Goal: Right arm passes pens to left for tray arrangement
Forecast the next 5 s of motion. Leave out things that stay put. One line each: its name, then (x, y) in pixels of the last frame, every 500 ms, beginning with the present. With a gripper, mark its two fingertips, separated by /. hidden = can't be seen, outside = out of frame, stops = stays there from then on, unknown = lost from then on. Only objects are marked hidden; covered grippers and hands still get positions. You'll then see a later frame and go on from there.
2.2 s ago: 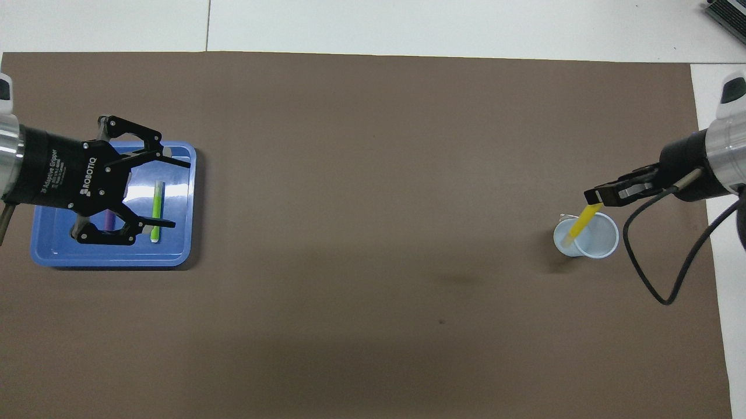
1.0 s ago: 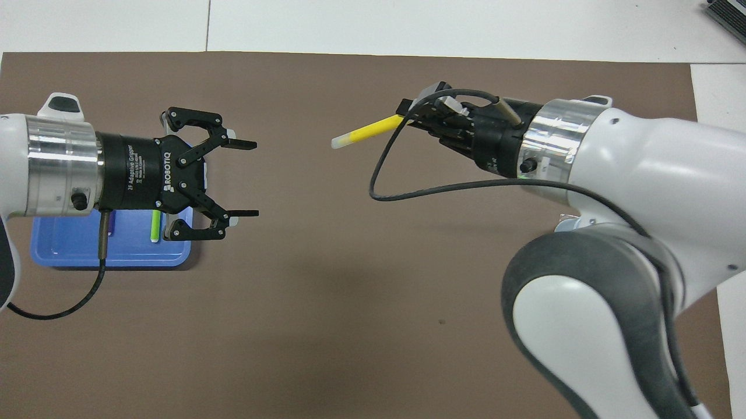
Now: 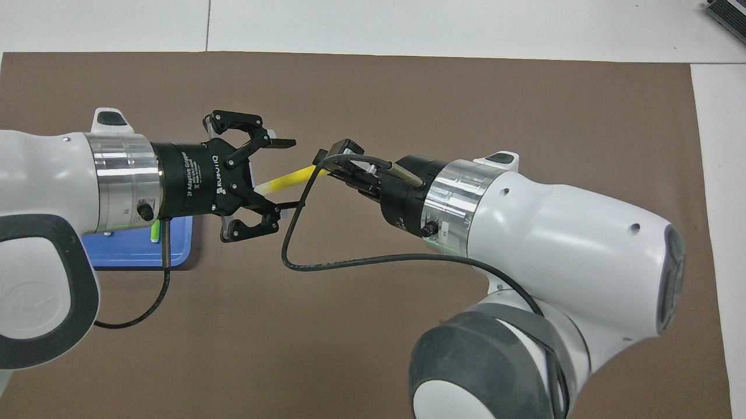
yellow pen: (290, 179) (290, 179) (291, 180) (294, 183) (289, 182) (288, 183) (290, 191) (254, 210) (197, 231) (140, 252) (78, 269)
robot's left gripper: (290, 143)/(299, 200) (303, 158)/(311, 212) (299, 161)/(306, 210) (299, 173)/(303, 194) (294, 175)/(296, 190) (293, 176)/(295, 190) (294, 182)/(296, 195) (293, 190)/(294, 203) (260, 214)/(256, 226) (172, 244)/(162, 250) (85, 269)/(74, 270)
robot's right gripper: (327, 165)/(319, 159) (328, 165)/(319, 158) (328, 164)/(320, 157) (328, 164)/(319, 157) (323, 168)/(314, 162) (323, 168)/(314, 162) (330, 167)/(315, 156) (374, 168)/(330, 137) (498, 190)/(448, 188) (605, 212)/(553, 223) (673, 214)/(616, 228)

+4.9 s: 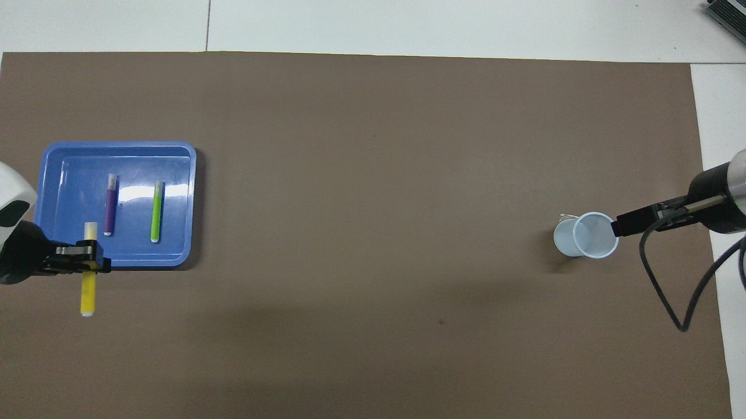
yellow pen: (89, 269) (53, 271) (51, 250) (67, 237) (75, 229) (77, 222) stops
robot's left gripper: (104, 265)/(93, 267) (66, 268)/(55, 268) (61, 246)/(52, 246) (78, 233)/(70, 232) (87, 225)/(79, 225) (85, 219)/(77, 219) (87, 213)/(73, 213) (99, 213)/(62, 212) (84, 208)/(41, 208) (65, 203)/(17, 202) (67, 187)/(12, 191)
robot's right gripper: (674, 218)/(618, 229) (669, 210)/(612, 225) (673, 196)/(616, 211) (680, 206)/(622, 220) (687, 205)/(629, 219) (694, 205)/(636, 218) stops

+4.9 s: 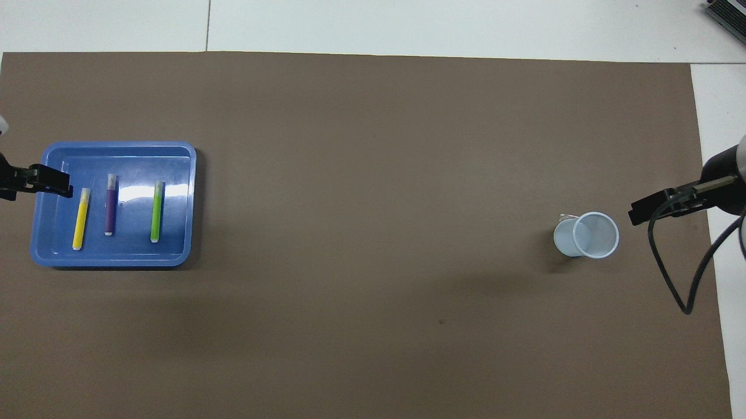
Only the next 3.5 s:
robot's left gripper: (66, 190)/(12, 193) (65, 186)/(2, 191) (49, 204)/outside (36, 202)/outside (65, 197)/outside (89, 202)/(24, 205) (85, 203)/(20, 207) (81, 205)/(16, 209)

